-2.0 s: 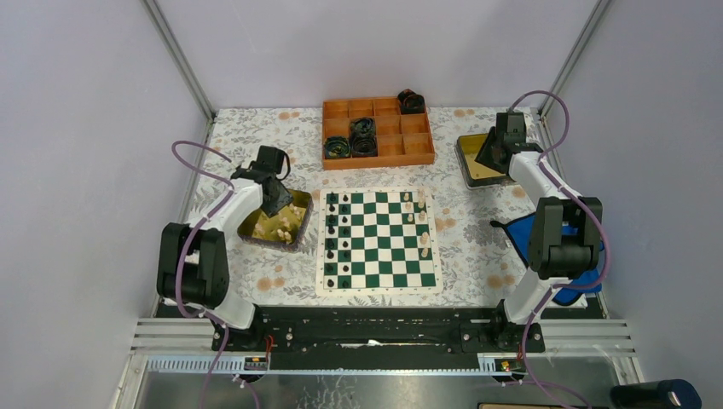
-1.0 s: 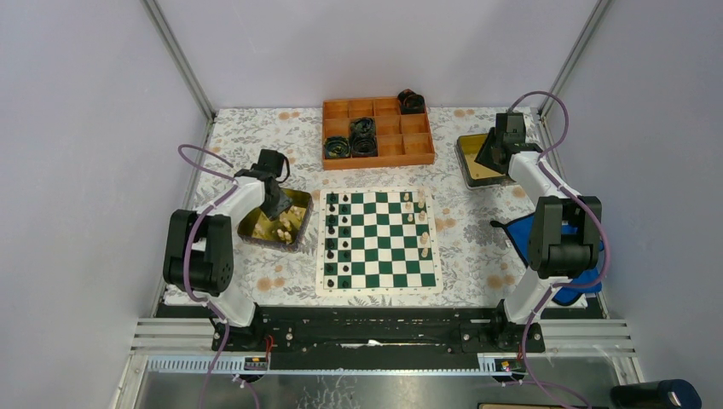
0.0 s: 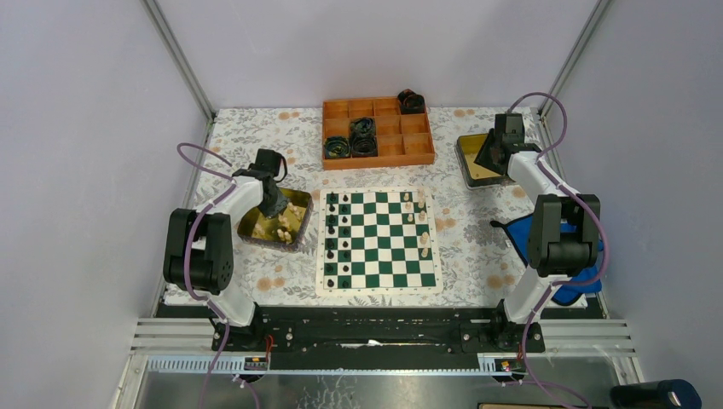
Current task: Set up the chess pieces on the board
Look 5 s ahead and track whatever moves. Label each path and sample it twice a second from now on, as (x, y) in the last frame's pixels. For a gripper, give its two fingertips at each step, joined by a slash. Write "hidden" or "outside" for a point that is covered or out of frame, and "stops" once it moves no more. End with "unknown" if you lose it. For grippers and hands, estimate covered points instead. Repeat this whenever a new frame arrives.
robot's left gripper: (277, 213)/(277, 213) (276, 209)/(276, 209) (285, 191)/(285, 191) (367, 216)/(367, 217) (412, 254)/(412, 254) (422, 264)/(422, 265) stops
robot's right gripper: (479, 162)/(490, 166) (479, 162)/(490, 166) (479, 162)/(490, 166) (481, 160)/(492, 164) (490, 154)/(500, 159) stops

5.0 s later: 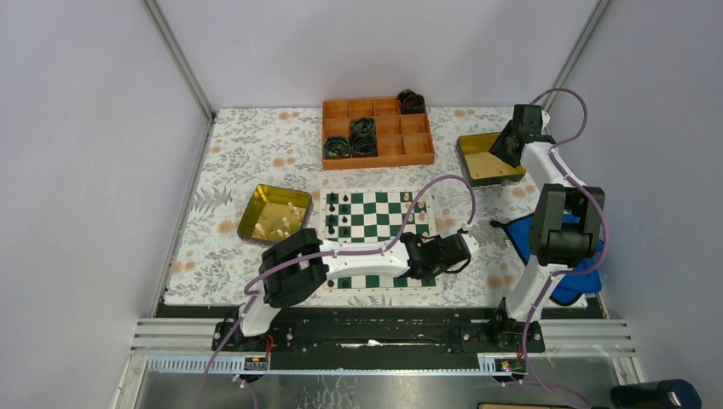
robot's left gripper: (425, 262)/(425, 262) (425, 262)/(425, 262) (423, 260)/(423, 260) (426, 260)/(426, 260) (426, 260)/(426, 260) (426, 260)/(427, 261) (422, 258)/(426, 263) (410, 237)/(427, 251) (340, 198)/(370, 201) (278, 207)/(304, 195) (273, 219)/(289, 210)

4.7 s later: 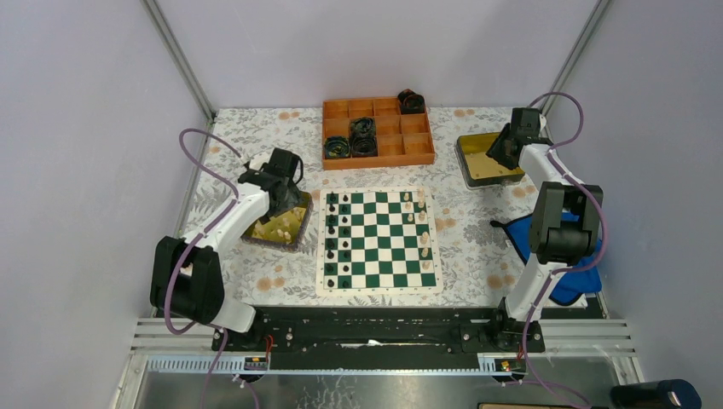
robot's left gripper: (269, 216)/(291, 204) (278, 219)/(291, 211) (280, 220)/(291, 213) (281, 219)/(288, 214) (283, 217)/(285, 216) (281, 211)/(283, 209) (282, 196)/(284, 195) (360, 215)/(362, 216) (397, 262)/(399, 263) (417, 276)/(419, 278) (423, 279)/(425, 281)
robot's right gripper: (491, 155)/(500, 161) (489, 157)/(499, 163) (489, 158)/(499, 164) (487, 162)/(497, 168) (488, 161)/(497, 167) (488, 157)/(499, 163) (483, 150)/(502, 158) (481, 152)/(507, 161) (490, 152)/(521, 162) (478, 150)/(510, 155) (478, 149)/(511, 154)

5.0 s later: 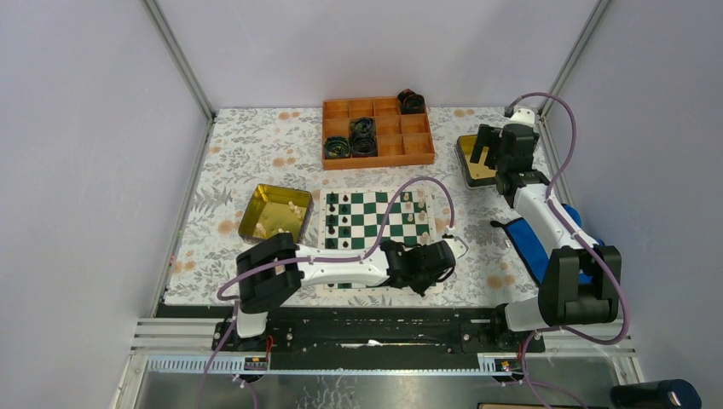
robot's left gripper: (423, 279)/(424, 281) (426, 274)/(428, 276) (427, 275)/(429, 277) (429, 275)/(431, 276) (426, 271)/(433, 279) (424, 256)/(436, 267) (357, 202)/(379, 203) (283, 201)/(300, 193) (280, 204)/(292, 197) stops

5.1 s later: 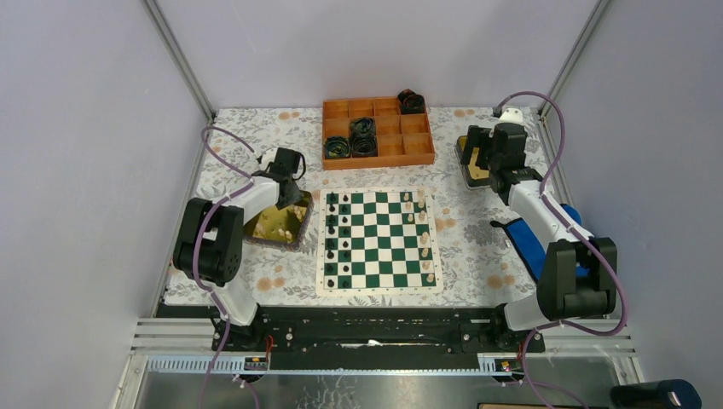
robot's left gripper: (284, 201)/(291, 198) (287, 201)/(290, 200) (286, 200)/(288, 199) (297, 186)/(299, 185) (370, 225)/(372, 225) (398, 229)/(400, 230) (409, 224)/(410, 225) stops

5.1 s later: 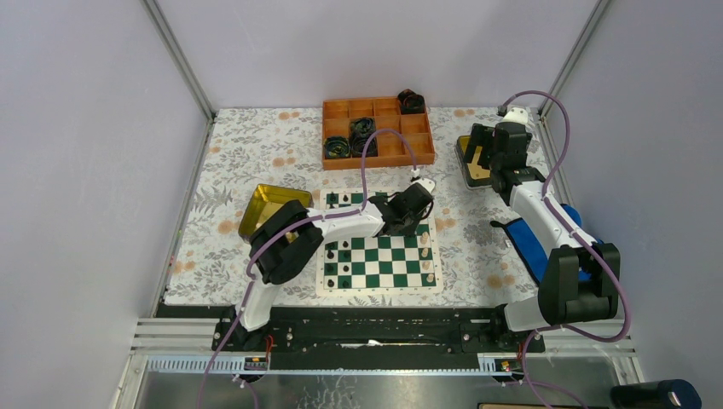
robot's left gripper: (405, 223)/(410, 225) (402, 223)/(411, 226) (386, 199)/(408, 205) (295, 192)/(315, 183) (274, 206)/(288, 198) (285, 210)/(296, 204) (289, 209)/(298, 204) (294, 206)/(295, 205) (289, 195)/(291, 194) (351, 205)/(353, 205) (401, 237)/(403, 237)

